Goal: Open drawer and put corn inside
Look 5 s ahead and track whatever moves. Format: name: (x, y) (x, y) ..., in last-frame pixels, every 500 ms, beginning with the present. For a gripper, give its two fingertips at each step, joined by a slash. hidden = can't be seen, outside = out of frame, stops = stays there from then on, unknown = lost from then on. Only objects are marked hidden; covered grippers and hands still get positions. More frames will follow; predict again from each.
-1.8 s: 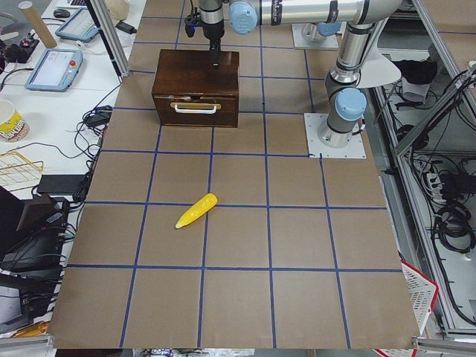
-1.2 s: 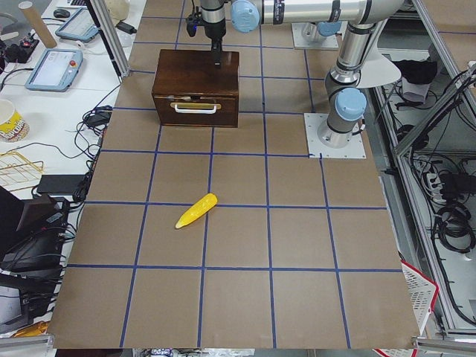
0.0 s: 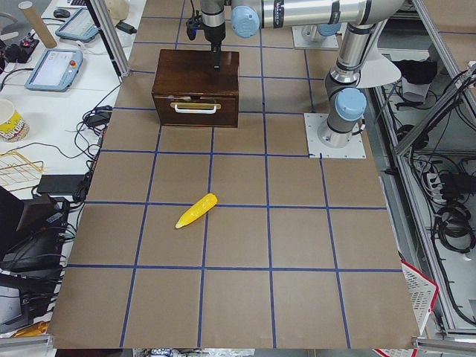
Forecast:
robot's left gripper: (218, 71)/(219, 56) (215, 71)/(216, 56) (212, 71)/(214, 55) (205, 82)/(204, 65) (196, 103)/(196, 84) (189, 119)/(191, 100) (189, 123)/(191, 104) (191, 124)/(194, 105) (192, 127)/(195, 107) (194, 129)/(196, 109) (194, 131)/(197, 111)

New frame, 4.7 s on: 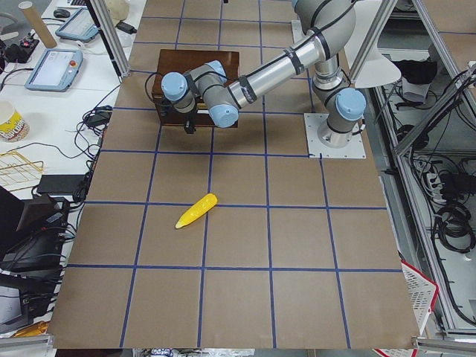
wooden drawer with white handle: (196, 100) (196, 100) (196, 103) (196, 105) (196, 108) (196, 111) (195, 113) (195, 114) (195, 118) stops
robot's left gripper: (194, 130)/(196, 110) (194, 132)/(197, 112) (193, 136)/(196, 116) (192, 138)/(195, 118) (192, 143)/(195, 123) (192, 146)/(194, 126) (192, 149)/(194, 129) (191, 151)/(194, 131) (191, 154)/(195, 134) (192, 159)/(195, 138) (191, 160)/(194, 139)

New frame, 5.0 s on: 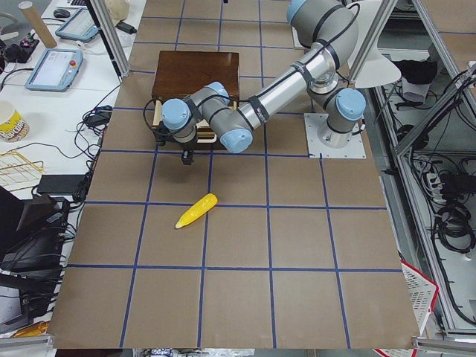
yellow corn cob: (197, 210) (197, 210) (197, 210) (197, 210) (197, 210) (197, 210) (196, 209) (192, 204) (187, 190) (180, 155) (174, 122)
robot's left gripper: (191, 160)/(195, 139) (183, 164)/(186, 143) (187, 180)/(184, 159) (196, 200)/(186, 181) (201, 211)/(190, 193) (204, 214)/(193, 197) (204, 214)/(193, 199) (200, 209)/(195, 204) (189, 193)/(186, 189) (181, 157)/(180, 153) (178, 123)/(178, 119)

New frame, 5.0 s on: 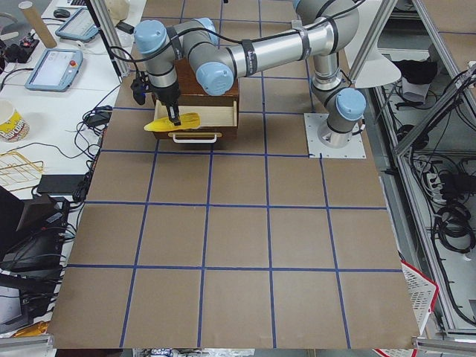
yellow corn cob: (173, 123) (180, 118) (186, 114) (187, 115) stops
robot's left gripper: (178, 125)/(178, 121) (184, 111)/(184, 107) (191, 114)/(191, 110) (191, 118)/(191, 115) (191, 119)/(191, 115) (189, 121)/(190, 108) (190, 114)/(191, 96) (189, 84)/(191, 67) (196, 68)/(200, 53) (210, 63)/(212, 49) (220, 66)/(220, 52)

